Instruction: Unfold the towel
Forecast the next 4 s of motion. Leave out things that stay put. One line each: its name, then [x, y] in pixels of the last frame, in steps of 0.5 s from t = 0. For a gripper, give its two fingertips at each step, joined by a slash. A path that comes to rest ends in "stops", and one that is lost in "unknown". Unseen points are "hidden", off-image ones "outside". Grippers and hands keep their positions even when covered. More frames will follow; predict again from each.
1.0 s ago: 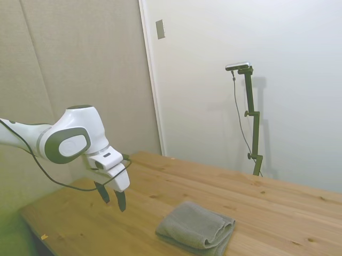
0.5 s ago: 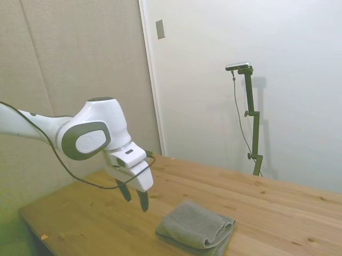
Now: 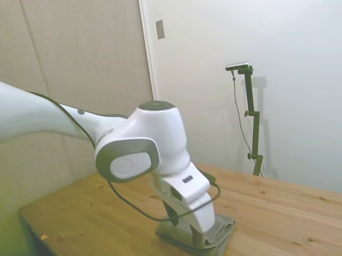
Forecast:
gray towel: [196, 228] [196, 228] [196, 228] [196, 228] [195, 228] [193, 227] [184, 219] [175, 219] [168, 222]
gripper: [199, 245]/[179, 225] [210, 249]/[189, 226] [204, 250]/[185, 227] [206, 247]/[188, 227] [200, 239]/[193, 232] [182, 203]/[181, 203] [155, 184]/[155, 184] [133, 186]/[133, 186] [118, 194]/[118, 194]

